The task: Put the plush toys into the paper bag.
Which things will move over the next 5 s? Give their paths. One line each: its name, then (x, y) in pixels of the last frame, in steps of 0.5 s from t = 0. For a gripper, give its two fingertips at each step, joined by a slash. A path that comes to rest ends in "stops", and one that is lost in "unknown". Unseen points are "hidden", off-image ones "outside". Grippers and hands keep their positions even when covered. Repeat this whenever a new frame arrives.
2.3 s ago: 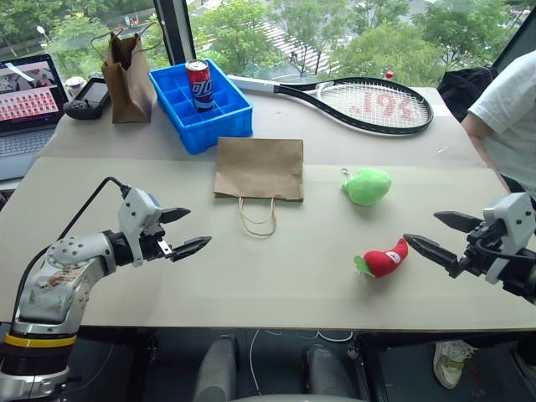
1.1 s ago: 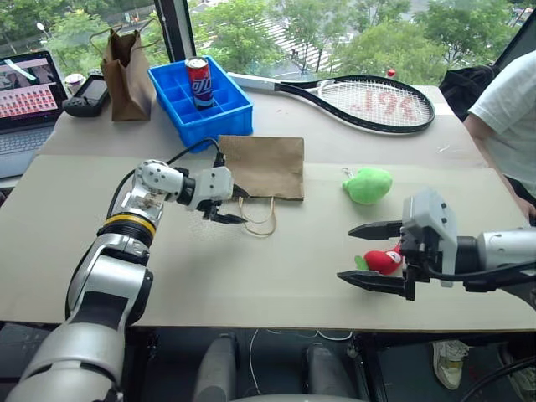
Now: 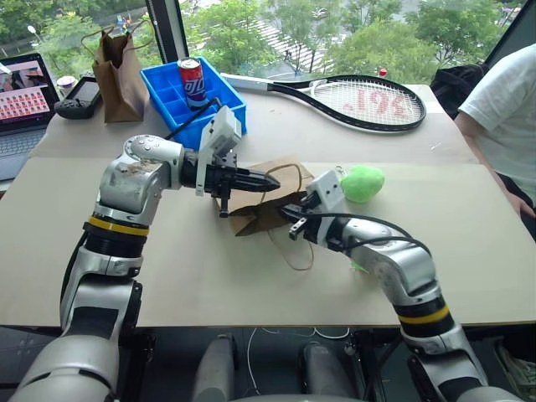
brown paper bag: (264, 197) (260, 197) (252, 181) (251, 190) (253, 189) (253, 185) (254, 187) (257, 191) (264, 204) (268, 205) (269, 203)
green plush toy: (362, 184) (357, 183) (355, 183) (357, 183) (359, 184) (359, 184) (338, 191) (302, 203) (294, 212) (297, 216) (300, 217)
left gripper: (279, 183)/(281, 186) (274, 140)/(276, 142) (268, 87)/(270, 91) (277, 116)/(278, 119) (284, 148)/(285, 150) (285, 150)/(286, 152) (295, 150)/(296, 153) (312, 153)/(312, 156) (313, 155)/(314, 158) (314, 163)/(314, 166) (316, 170)/(317, 173)
right gripper: (282, 208)/(280, 210) (273, 213)/(270, 216) (269, 215)/(267, 218) (276, 215)/(273, 218) (355, 168)/(332, 176) (374, 170)/(355, 180) (349, 185)/(336, 193) (306, 199)/(300, 204) (284, 211)/(279, 217) (348, 212)/(331, 226) (389, 236)/(375, 247)

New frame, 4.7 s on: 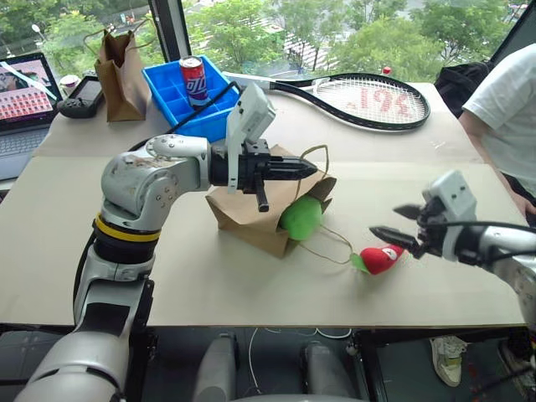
brown paper bag: (269, 203) (269, 203) (267, 204) (257, 200) (257, 199) (260, 199) (259, 200) (262, 201) (276, 204) (290, 206) (297, 210)
green plush toy: (301, 218) (299, 217) (298, 217) (290, 213) (289, 212) (293, 211) (291, 211) (292, 209) (301, 204) (310, 199) (316, 196)
red chili plush toy: (379, 258) (380, 261) (303, 215) hidden hidden hidden hidden hidden hidden hidden hidden
left gripper: (317, 168)/(317, 171) (316, 172)/(317, 174) (319, 162)/(320, 165) (317, 154)/(317, 157) (314, 153)/(315, 156) (315, 159)/(316, 161) (316, 160)/(317, 162) (311, 153)/(311, 156) (300, 137)/(301, 139) (289, 120)/(290, 123) (274, 124)/(279, 137)
right gripper: (393, 209)/(368, 229) (386, 253)/(379, 259) (312, 208)/(306, 212) (278, 199)/(272, 209) (283, 192)/(271, 218) (314, 217)/(300, 232) (336, 250)/(326, 256) (323, 225)/(317, 226) (323, 184)/(317, 185) (323, 143)/(318, 144) (325, 161)/(319, 164)

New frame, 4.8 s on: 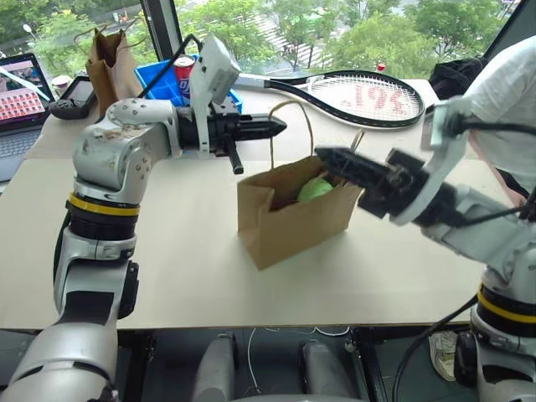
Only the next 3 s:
brown paper bag: (296, 210) (300, 210) (301, 209) (303, 207) (313, 214) (322, 221) (316, 238)
green plush toy: (315, 196) (317, 196) (318, 197) (318, 194) (329, 202) (339, 210) (333, 233)
left gripper: (286, 124)/(286, 126) (255, 125)/(268, 152) (231, 184)/(240, 219) (255, 186)/(274, 222) (265, 192)/(275, 213) (274, 199)/(277, 204) (265, 208)/(267, 222)
right gripper: (319, 148)/(314, 150) (333, 179)/(326, 184) (343, 226)/(330, 237) (307, 218)/(302, 220) (355, 222)/(350, 225) (402, 227)/(398, 229) (412, 228)/(407, 230)

